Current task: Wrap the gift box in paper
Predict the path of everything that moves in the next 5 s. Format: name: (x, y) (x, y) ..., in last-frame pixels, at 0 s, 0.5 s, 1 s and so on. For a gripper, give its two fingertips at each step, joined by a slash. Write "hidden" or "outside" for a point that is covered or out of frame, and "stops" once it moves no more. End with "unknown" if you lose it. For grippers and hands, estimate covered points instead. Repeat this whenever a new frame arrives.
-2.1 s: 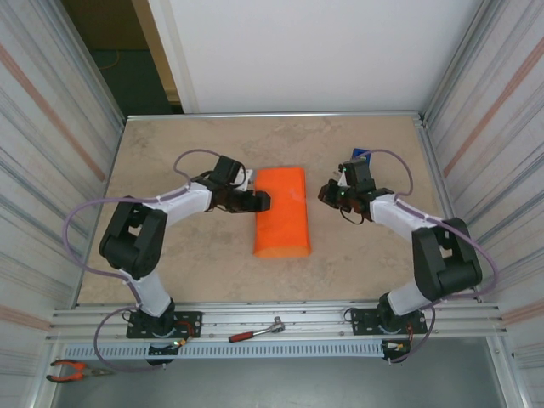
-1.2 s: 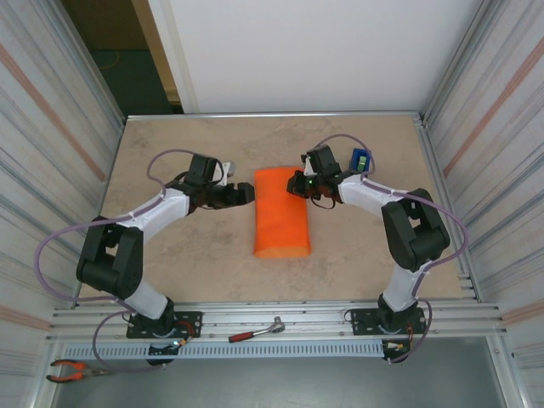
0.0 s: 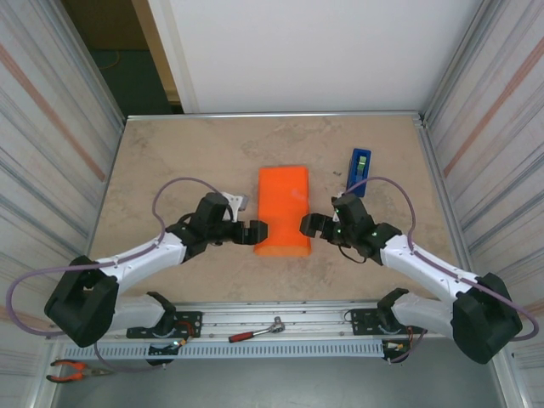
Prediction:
robot's left gripper: (246, 226)/(267, 229) (242, 222)/(258, 225) (239, 221)/(257, 224) (237, 221)/(258, 224) (238, 227)/(259, 230) (244, 236)/(264, 240) (238, 237)/(260, 240) (242, 235)/(259, 238) (249, 233)/(262, 235) stops
robot's right gripper: (304, 224)/(329, 231) (327, 196)/(331, 198) (316, 200)/(319, 200) (308, 200)/(311, 201) (304, 204)/(329, 212) (295, 239)/(319, 241) (292, 234)/(314, 235) (296, 235)/(308, 236) (292, 236)/(309, 238) (294, 229)/(303, 230) (300, 234)/(301, 234)

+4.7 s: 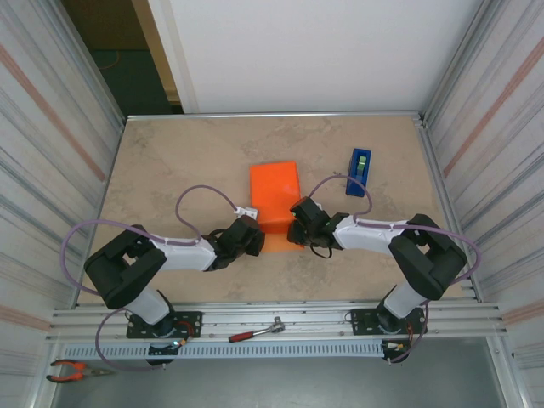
robot's left gripper: (249, 233)/(260, 235) (248, 231)/(264, 235) (254, 234)/(263, 236) (254, 234)/(261, 235) (254, 234)/(260, 236) (255, 233)/(261, 235) (256, 233)/(264, 235) (256, 234)/(257, 234) (250, 234)/(253, 234) (240, 223)/(265, 227) (234, 215)/(262, 221)
robot's right gripper: (292, 233)/(303, 234) (301, 236)/(301, 236) (292, 236)/(307, 239) (297, 219)/(323, 227) (289, 234)/(313, 237) (293, 233)/(310, 235) (300, 235)/(300, 236) (297, 240)/(298, 240) (289, 240)/(292, 240) (281, 234)/(303, 236) (290, 231)/(311, 234)

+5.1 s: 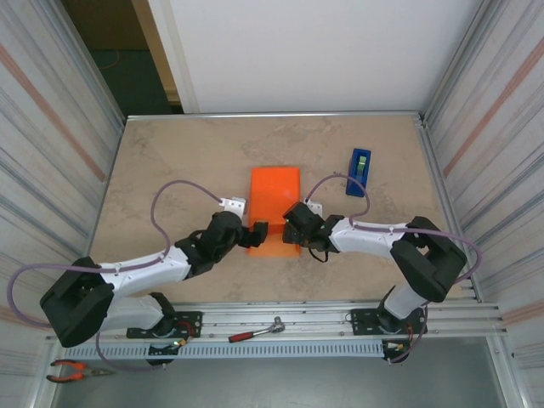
robot's left gripper: (235, 215)/(263, 222) (252, 197)/(277, 216) (250, 200)/(266, 226) (262, 206)/(272, 232) stops
robot's right gripper: (290, 232)/(312, 234) (298, 228)/(320, 231) (319, 223)/(339, 231) (324, 229)/(342, 239) (315, 227)/(330, 238) (308, 232)/(322, 241) (304, 236)/(317, 244) (305, 233)/(318, 241) (303, 236)/(317, 243) (298, 236)/(312, 243) (297, 238)/(309, 242)

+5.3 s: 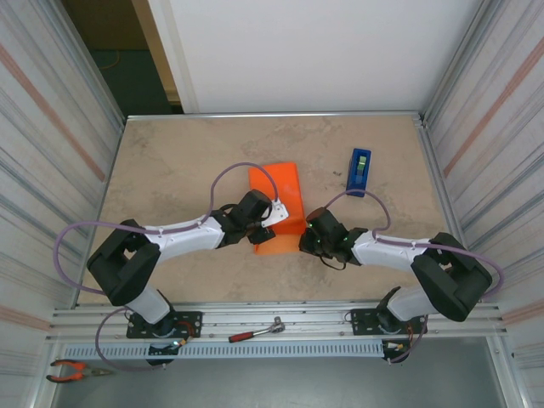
robot's right gripper: (302, 241)/(305, 242) (298, 238)/(299, 238) (292, 234)/(292, 234) (279, 229)/(286, 232) (284, 229)/(296, 235) (307, 237)/(307, 237) (289, 236)/(289, 236) (283, 242)/(283, 242) (309, 229)/(309, 229) (297, 237)/(297, 237) (288, 232)/(289, 233)

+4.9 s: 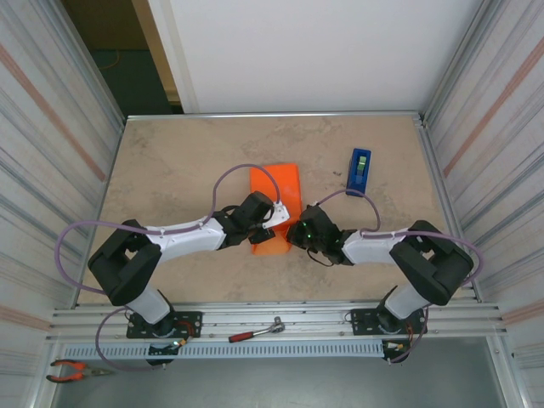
robot's left gripper: (261, 209)/(270, 228) (261, 209)/(270, 228) (261, 209)/(270, 228) (262, 209)/(270, 229) (262, 209)/(270, 229) (262, 209)/(270, 229) (262, 210)/(270, 229) (262, 210)/(270, 229) (262, 209)/(272, 230) (229, 196)/(235, 197) (238, 225)/(238, 225)
robot's right gripper: (289, 232)/(289, 232) (283, 234)/(284, 234) (279, 237)/(279, 237) (284, 246)/(284, 246) (302, 236)/(302, 236) (299, 240)/(299, 240) (296, 232)/(297, 233) (288, 237)/(288, 237) stops

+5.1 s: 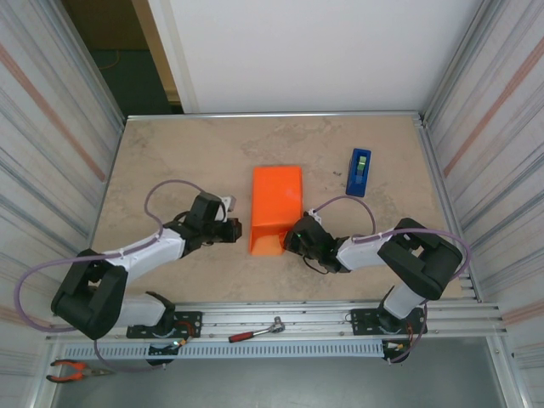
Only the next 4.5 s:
robot's left gripper: (241, 229)/(242, 229) (247, 242)/(248, 242) (254, 239)/(254, 239) (241, 238)/(251, 239) (248, 245)/(250, 246) (244, 237)/(256, 238) (245, 234)/(255, 236) (248, 235)/(252, 236) (230, 228)/(244, 229) (232, 236)/(233, 236)

